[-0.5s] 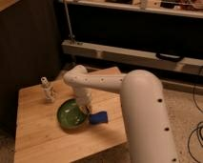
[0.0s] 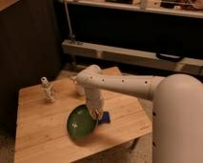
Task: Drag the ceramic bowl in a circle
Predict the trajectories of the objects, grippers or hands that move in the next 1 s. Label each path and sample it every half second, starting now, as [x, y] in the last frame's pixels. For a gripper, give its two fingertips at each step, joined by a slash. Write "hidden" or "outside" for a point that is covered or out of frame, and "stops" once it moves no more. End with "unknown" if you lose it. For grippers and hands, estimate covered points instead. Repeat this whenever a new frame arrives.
green ceramic bowl: [82, 122] [72, 147] [54, 149]
robot gripper: [95, 119]/[99, 119] [87, 141]/[90, 140] [70, 143]/[74, 143]

